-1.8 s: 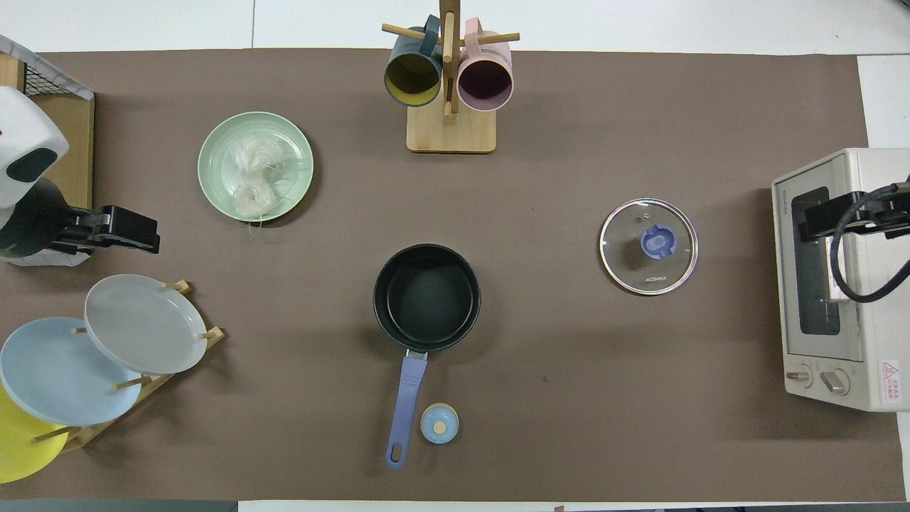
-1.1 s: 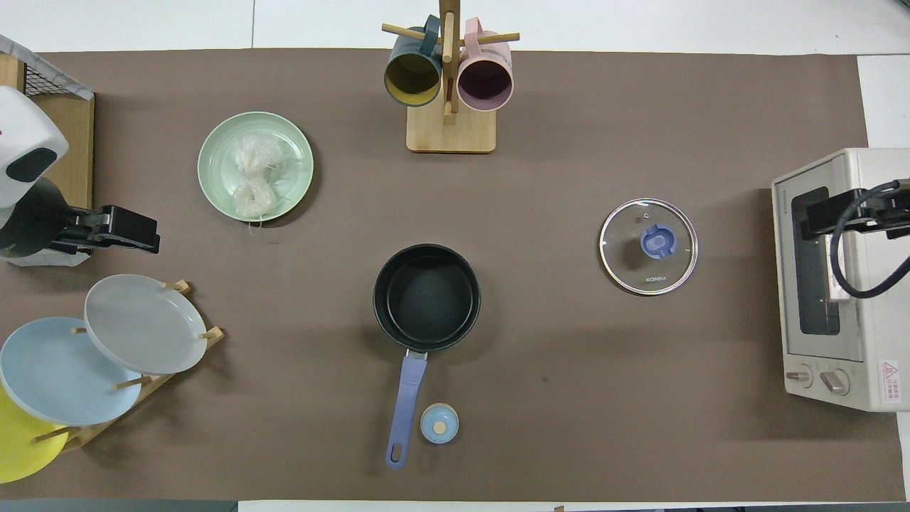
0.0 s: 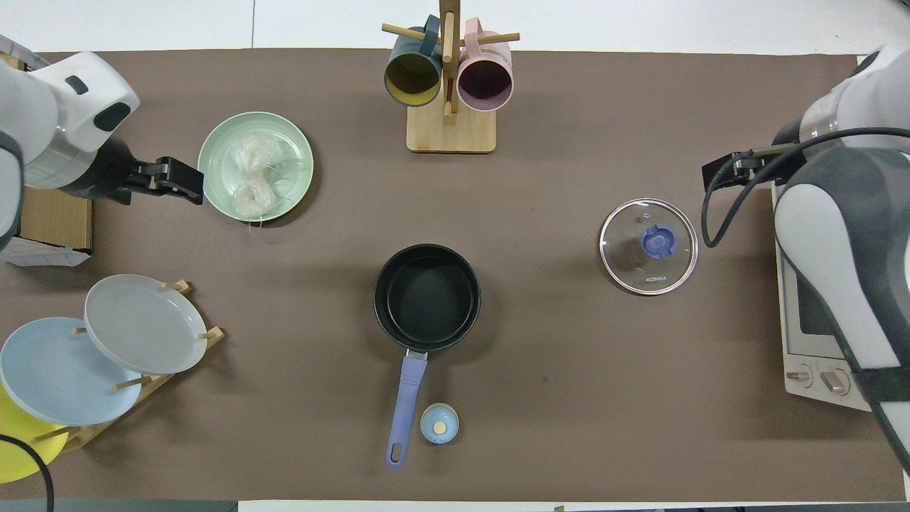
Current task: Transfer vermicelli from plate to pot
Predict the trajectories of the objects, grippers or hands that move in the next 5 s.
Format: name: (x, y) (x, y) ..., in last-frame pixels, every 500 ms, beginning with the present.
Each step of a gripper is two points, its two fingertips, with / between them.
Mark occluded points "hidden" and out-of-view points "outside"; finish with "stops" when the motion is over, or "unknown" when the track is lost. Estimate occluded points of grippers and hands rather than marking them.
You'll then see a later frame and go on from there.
white vermicelli bundle: (256, 176) (256, 176) (256, 176) (252, 176) (238, 169) (376, 281) (423, 320) (428, 310) (422, 299) stops
glass lid with blue knob: (648, 246) (648, 246) (648, 246) (648, 246) (648, 246) (648, 246) (651, 246) (651, 239) (647, 232) (568, 245) (458, 285)
robot's left gripper: (198, 196)/(130, 197) (259, 168)/(208, 165) (276, 170)/(231, 165) (256, 168)/(242, 166) (259, 166)/(244, 168) (394, 270)/(378, 272) (430, 311)/(416, 312) (436, 294)/(423, 295) (427, 275)/(397, 277) (291, 209)/(222, 217) (172, 232)/(95, 236)
robot's right gripper: (773, 178)/(708, 184) (708, 201)/(653, 208) (685, 229)/(634, 238) (682, 234)/(632, 242) (679, 238)/(630, 246) (682, 239)/(637, 247) (675, 239)/(640, 245) (678, 232)/(644, 238) (674, 216)/(636, 225) (616, 226)/(572, 231) (470, 285)/(426, 281)

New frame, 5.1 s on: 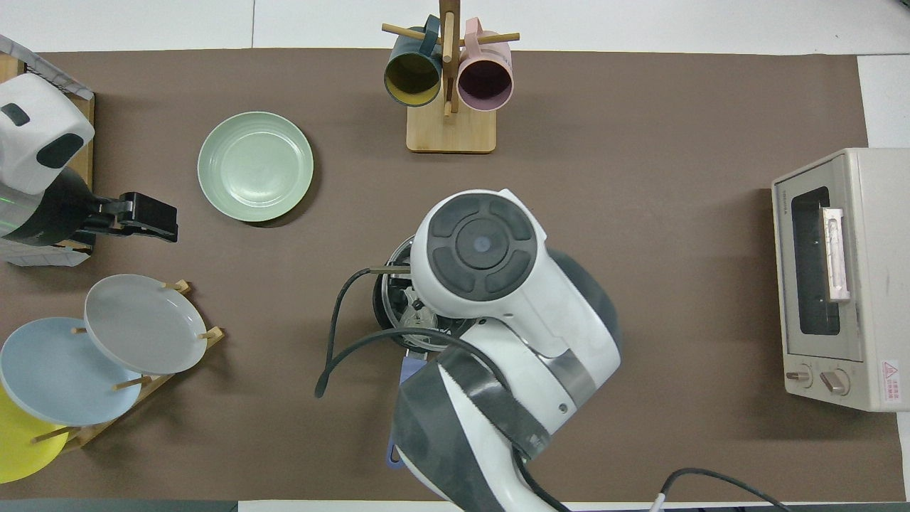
robot's left gripper: (174, 237)/(98, 241) (176, 242)/(100, 246) (150, 242)/(70, 248) (155, 244)/(76, 249) (156, 244)/(77, 249) (154, 243)/(75, 249) stops
robot's right gripper: (458, 290)/(414, 287) (445, 286)/(404, 284) (446, 291)/(406, 290) (445, 294)/(406, 294) (445, 295)/(405, 294) (454, 298)/(403, 298) (505, 251)/(443, 252) (651, 216)/(578, 219) (793, 236)/(713, 241) (831, 241)/(752, 241) (860, 239)/(781, 237)

